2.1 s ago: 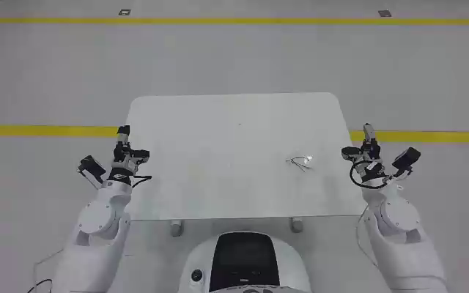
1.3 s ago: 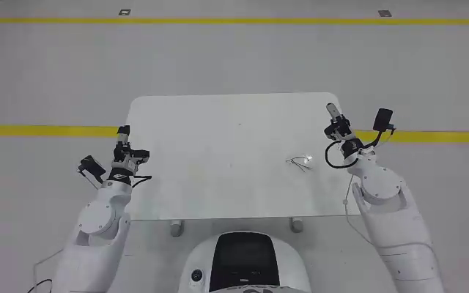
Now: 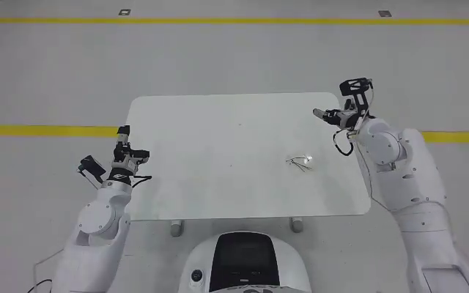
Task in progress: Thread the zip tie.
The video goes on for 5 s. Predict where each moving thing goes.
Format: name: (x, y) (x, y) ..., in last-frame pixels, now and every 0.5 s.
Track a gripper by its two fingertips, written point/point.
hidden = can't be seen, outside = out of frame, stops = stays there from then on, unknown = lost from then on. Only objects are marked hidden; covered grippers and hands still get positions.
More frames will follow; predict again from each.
robot's right gripper: (310, 112)/(346, 106) (304, 126)/(339, 111) (298, 144)/(328, 124) (296, 154)/(324, 133) (290, 159)/(317, 137) (291, 164)/(316, 141) (289, 165)/(313, 142) (289, 165)/(313, 142) (287, 171)/(309, 146) stops

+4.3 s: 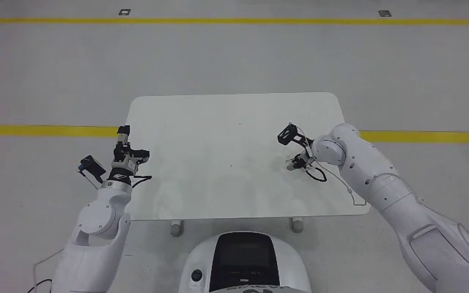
robot's right gripper: (286, 171)/(309, 146) (284, 171)/(307, 147) (285, 172)/(307, 148) (284, 172)/(307, 148) (293, 171)/(315, 149) (299, 163)/(300, 162) (297, 167)/(297, 166) (295, 168)/(297, 166) (294, 169)/(298, 165) (294, 168)/(299, 164) (296, 165)/(297, 165)

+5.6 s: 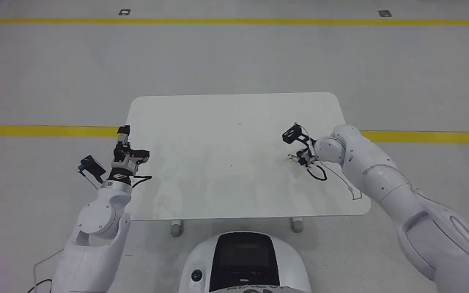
black zip tie: (298, 161) (300, 163) (299, 165) (299, 164) (301, 164) (302, 161) (303, 159) (303, 156) (302, 150) (301, 146) (299, 143)
robot's left gripper: (142, 152)/(125, 127) (142, 152)/(125, 127) (142, 152)/(125, 127) (142, 152)/(125, 127) (142, 152)/(125, 127) (142, 152)/(125, 127) (142, 152)/(125, 127) (142, 152)/(125, 127) (142, 152)/(125, 127) (142, 152)/(125, 127) (150, 143)/(149, 122)
robot's right gripper: (298, 160)/(298, 160) (299, 163)/(299, 163) (298, 166)/(298, 166) (297, 164)/(298, 164) (300, 165)/(300, 165) (301, 161)/(302, 161) (300, 160)/(300, 160) (301, 156)/(301, 156) (300, 151)/(300, 151) (300, 146)/(300, 146) (298, 144)/(298, 144)

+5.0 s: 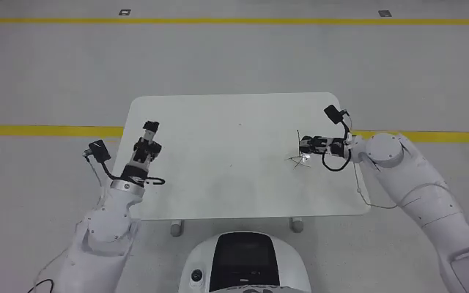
black zip tie: (299, 143) (298, 142) (296, 141) (295, 141) (293, 137) (290, 137) (288, 137) (287, 138) (286, 137) (285, 138) (281, 139)
robot's left gripper: (152, 143)/(154, 123) (163, 142)/(189, 137) (192, 139)/(233, 159) (194, 137)/(234, 159) (221, 122)/(246, 159) (224, 121)/(247, 159) (238, 123)/(253, 161) (239, 122)/(256, 160) (258, 115)/(267, 154) (270, 128)/(273, 168) (273, 130)/(274, 170)
robot's right gripper: (298, 143)/(298, 144) (295, 143)/(295, 143) (295, 142)/(295, 142) (295, 141)/(296, 141) (291, 138)/(291, 138) (289, 137)/(289, 138) (287, 138)/(287, 138) (286, 138)/(286, 138) (283, 137)/(284, 137) (283, 137)/(283, 137) (280, 139)/(280, 139)

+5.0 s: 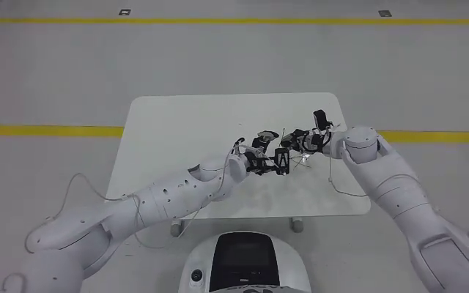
black zip tie: (281, 139) (280, 138) (279, 137) (280, 136) (281, 136) (280, 136) (279, 136) (279, 137) (278, 138) (274, 139) (271, 140)
robot's left gripper: (272, 130)/(273, 169) (275, 129)/(279, 169) (271, 127)/(277, 167) (272, 129)/(278, 158) (275, 137)/(278, 150) (275, 135)/(277, 146) (275, 136)/(278, 146) (277, 142)/(277, 142) (275, 140)/(275, 140) (272, 137)/(272, 138) (268, 139)/(268, 139)
robot's right gripper: (280, 139)/(280, 139) (277, 138)/(277, 138) (277, 136)/(277, 137) (279, 135)/(279, 135) (279, 136)/(279, 136) (278, 137)/(278, 137) (277, 137)/(277, 137) (277, 138)/(277, 138) (279, 130)/(282, 142) (286, 121)/(291, 151) (286, 121)/(291, 151)

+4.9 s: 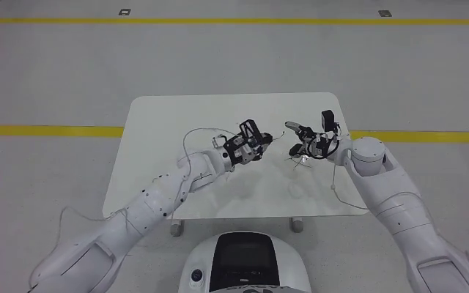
black zip tie: (273, 140) (265, 141) (273, 145) (275, 147) (277, 150) (277, 152) (279, 156) (280, 154) (281, 155) stops
robot's left gripper: (271, 139)/(271, 139) (263, 140)/(263, 141) (270, 144)/(271, 144) (275, 145)/(275, 145) (272, 152)/(272, 152) (269, 151)/(269, 151) (269, 155)/(269, 154) (269, 153)/(269, 153) (269, 153)/(269, 152) (270, 156)/(270, 156) (271, 158)/(271, 158)
robot's right gripper: (286, 121)/(291, 151) (286, 121)/(291, 151) (308, 143)/(309, 164) (317, 151)/(312, 171) (320, 147)/(303, 168) (317, 143)/(296, 167) (319, 138)/(293, 164) (312, 142)/(289, 166) (298, 151)/(292, 157) (297, 153)/(294, 156) (297, 155)/(296, 156)

